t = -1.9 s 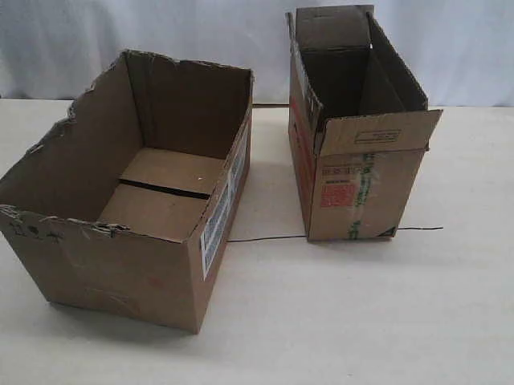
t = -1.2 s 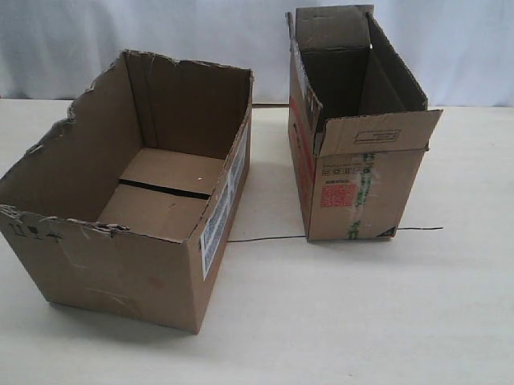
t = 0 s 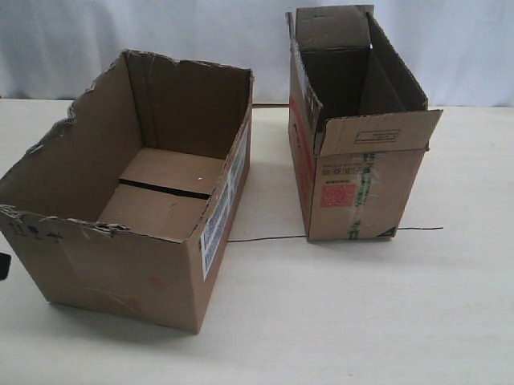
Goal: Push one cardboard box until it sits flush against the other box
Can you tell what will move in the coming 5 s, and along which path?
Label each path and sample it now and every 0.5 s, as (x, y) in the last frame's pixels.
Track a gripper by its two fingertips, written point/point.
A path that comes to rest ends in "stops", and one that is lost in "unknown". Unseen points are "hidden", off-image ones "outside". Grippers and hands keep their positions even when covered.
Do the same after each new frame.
wide cardboard box with torn edges: (137, 192) (141, 187) (146, 182) (151, 176) (161, 163) (171, 150) (176, 139) (177, 133) stops
robot's left gripper: outside (33, 292)/(33, 292) (90, 267)/(90, 267) (118, 250)/(118, 250) (155, 219)/(155, 219) (171, 212)/(171, 212) (175, 173)/(175, 173) (177, 177)/(177, 177) (193, 173)/(193, 173) outside (12, 113)/(12, 113)

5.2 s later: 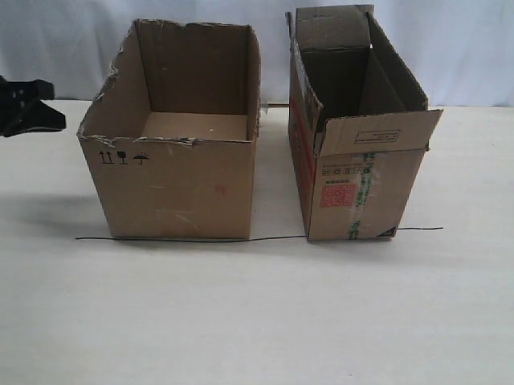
wide cardboard box with torn edges: (177, 132) (177, 132) (178, 132) (183, 132) (204, 133) (221, 134) (225, 134) (230, 134) (234, 134) (232, 134) (230, 135)
robot's left gripper: (66, 120)/(66, 120) (100, 123)/(100, 123) (115, 124)/(115, 124) (124, 111)/(124, 111) (139, 117)/(139, 117) (156, 116)/(156, 116) (153, 101)/(153, 101) (165, 114)/(165, 114) (168, 115)/(168, 115) (108, 84)/(108, 84) (43, 62)/(43, 62)

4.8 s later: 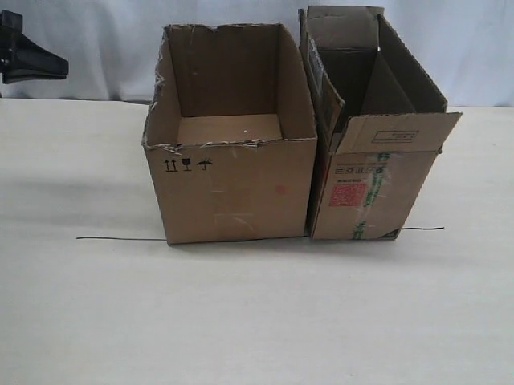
robot's left gripper: (68, 64)/(68, 64) outside outside outside outside outside stops

